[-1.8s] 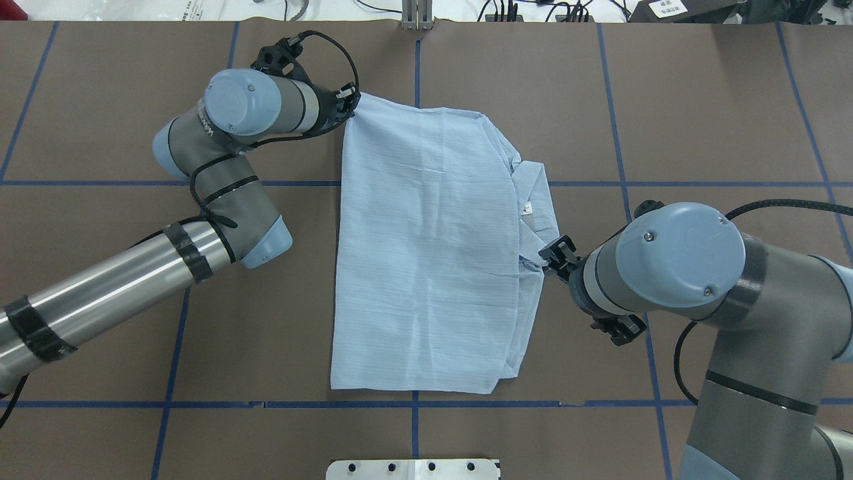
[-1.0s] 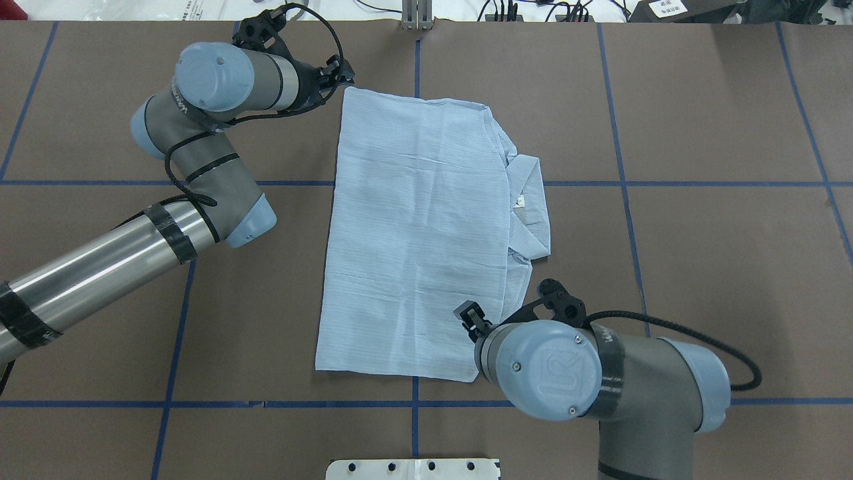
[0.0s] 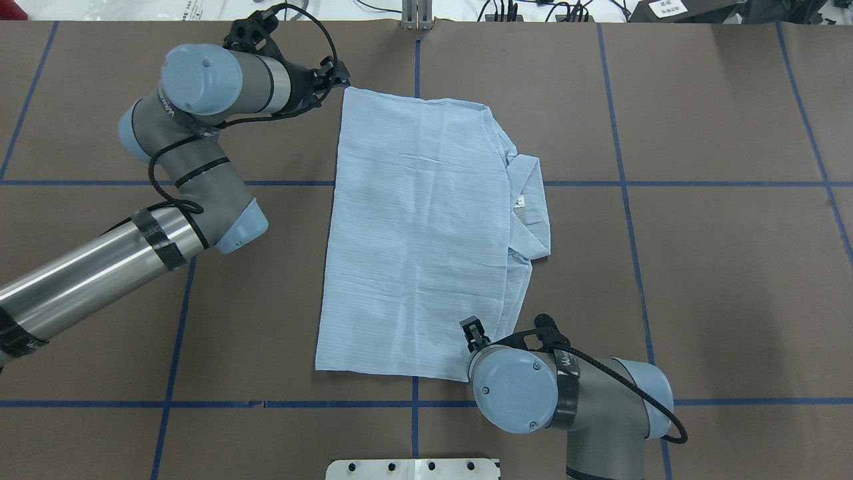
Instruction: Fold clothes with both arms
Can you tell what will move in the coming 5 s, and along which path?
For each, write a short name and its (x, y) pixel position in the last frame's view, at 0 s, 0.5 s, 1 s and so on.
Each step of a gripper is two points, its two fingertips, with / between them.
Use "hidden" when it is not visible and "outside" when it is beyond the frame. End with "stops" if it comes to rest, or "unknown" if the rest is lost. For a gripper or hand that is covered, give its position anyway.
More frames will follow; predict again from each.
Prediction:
robot's left gripper: (320, 101)/(347, 82) (320, 100)/(347, 81) (313, 103)/(340, 84) (307, 106)/(334, 87) (305, 128)/(332, 108) (303, 251)/(338, 222) (308, 346)/(343, 313) (316, 373)/(347, 343) (327, 373)/(341, 358) (339, 362)/(340, 362) (348, 359)/(348, 359)
robot's right gripper: (474, 338)/(496, 385) (476, 339)/(496, 382) (477, 342)/(493, 378) (480, 354)/(481, 355) (479, 350)/(480, 350) (486, 349)/(486, 350) (488, 352)/(488, 353) (488, 354)/(489, 354) (490, 355)/(490, 355) (490, 356)/(490, 357) (502, 374)/(502, 375)

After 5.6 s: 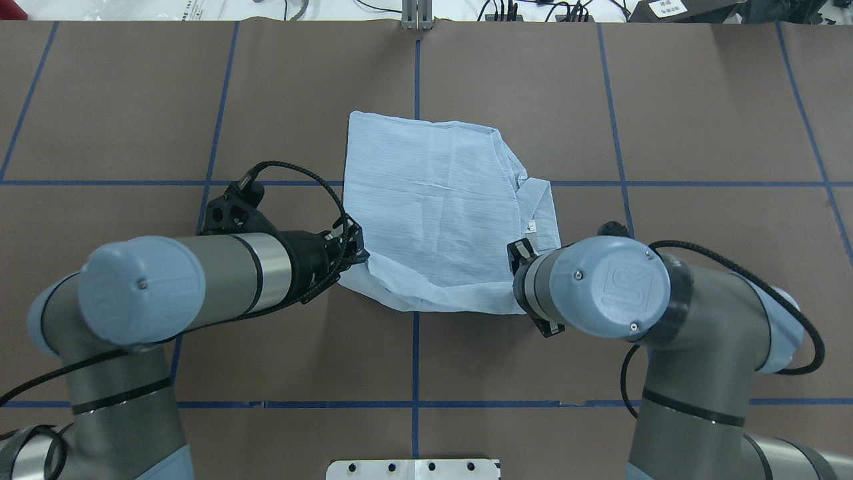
light blue shirt: (441, 216) (444, 208) (441, 194) (439, 187) stops
robot's left gripper: (363, 249)/(363, 249) (365, 180)/(365, 180) (370, 127)/(370, 126) (362, 116)/(363, 116) (346, 113)/(364, 100) (324, 102)/(356, 82) (256, 118)/(292, 114) (137, 143)/(173, 154) outside/(27, 156) outside outside
robot's right gripper: (520, 286)/(520, 286) (504, 199)/(505, 199) (491, 145)/(491, 145) (494, 138)/(494, 138) (484, 110)/(498, 133) (508, 90)/(537, 123) (593, 99)/(635, 119) (724, 133)/(772, 140) (819, 154)/outside outside outside

